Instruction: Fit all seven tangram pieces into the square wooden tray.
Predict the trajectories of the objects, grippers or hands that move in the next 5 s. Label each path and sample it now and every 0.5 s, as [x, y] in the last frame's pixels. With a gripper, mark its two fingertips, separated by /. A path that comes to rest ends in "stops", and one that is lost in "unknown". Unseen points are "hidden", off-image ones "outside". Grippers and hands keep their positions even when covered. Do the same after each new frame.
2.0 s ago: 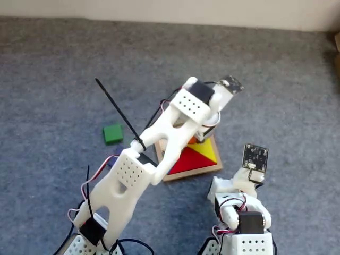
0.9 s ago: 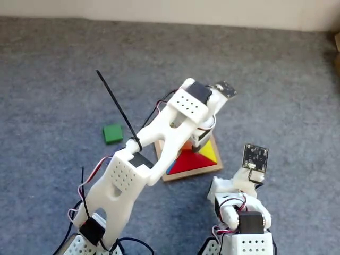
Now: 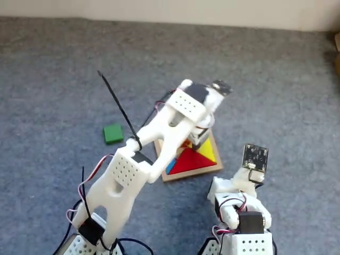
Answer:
orange parallelogram piece: [187, 142] [186, 140] [186, 133] [181, 128] [178, 121] [178, 119] [178, 119] [182, 122] [186, 125] [188, 129] [190, 132]
left gripper: [184, 142]/[195, 149] [184, 141]/[194, 149] [183, 133]/[194, 140] [177, 127]/[187, 133] [171, 121]/[180, 126] [168, 116]/[174, 118] [163, 110]/[169, 112] [166, 113]/[171, 116] [174, 118]/[179, 121] [181, 121]/[186, 124] [188, 124]/[194, 126]

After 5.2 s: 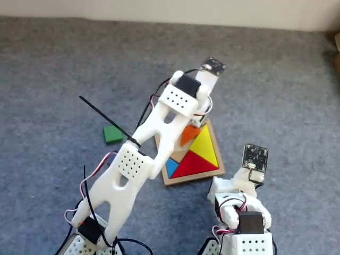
small tan triangle piece: [177, 156] [177, 156] [177, 156] [177, 156] [177, 156] [177, 156] [177, 155] [177, 155] [178, 154] [182, 148] [187, 143]
left gripper: [191, 125]/[197, 127] [191, 126]/[197, 129] [191, 127]/[197, 130] [191, 128]/[197, 131] [183, 137]/[188, 140] [174, 147]/[180, 150] [173, 149]/[179, 152] [172, 151]/[177, 155] [171, 153]/[177, 156] [176, 147]/[181, 150] [182, 142]/[187, 145]

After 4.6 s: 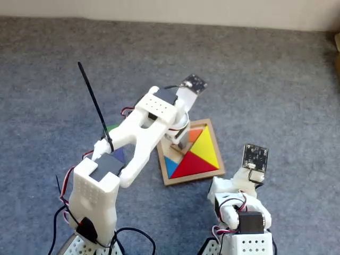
green square piece: [113, 134] [113, 134] [113, 134] [113, 134] [113, 134] [112, 134] [110, 134] [135, 133] hidden hidden [176, 152]
left gripper: [177, 146]/[182, 149] [183, 141]/[189, 144] [166, 126]/[176, 129] [141, 116]/[158, 119] [93, 129]/[125, 133] [98, 137]/[124, 141] [99, 136]/[121, 142] [125, 132]/[144, 140] [164, 147]/[181, 157] [163, 142]/[182, 151] [163, 136]/[183, 145]

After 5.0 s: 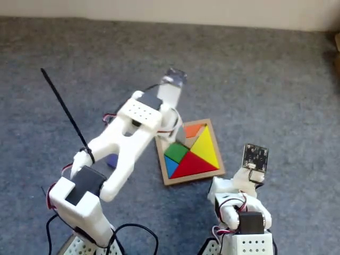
orange parallelogram piece: [187, 132] [188, 132] [189, 133] [195, 135] stops
left gripper: [163, 136]/[183, 145] [164, 137]/[176, 142] [166, 138]/[172, 140] [171, 139]/[179, 142] [158, 135]/[172, 140] [131, 143]/[156, 148] [101, 157]/[135, 163] [99, 164]/[133, 169] [100, 164]/[131, 169] [101, 164]/[127, 169] [101, 163]/[125, 168]

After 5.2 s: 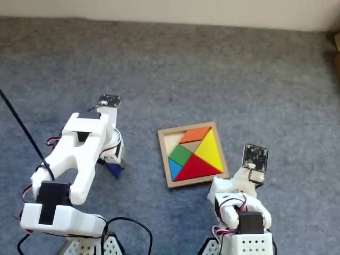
purple triangle piece: [114, 164] [114, 155] [128, 155] [152, 144] [168, 141] [171, 143] [171, 143] [172, 142] [174, 140] stops
left gripper: [101, 163]/[124, 168] [101, 154]/[123, 157] [117, 154]/[138, 159] [142, 141]/[162, 148] [158, 137]/[176, 146] [158, 137]/[183, 148] [142, 135]/[168, 142] [143, 139]/[167, 146] [149, 140]/[161, 143] [145, 136]/[152, 138] [135, 131]/[142, 132]

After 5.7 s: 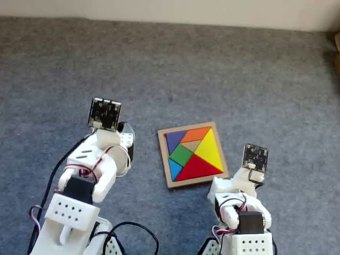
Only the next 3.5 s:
left gripper: [122, 123]/[127, 123] [121, 117]/[126, 117] [121, 112]/[124, 111] [117, 139]/[120, 139] [112, 165]/[116, 166] [109, 187]/[113, 188] stops

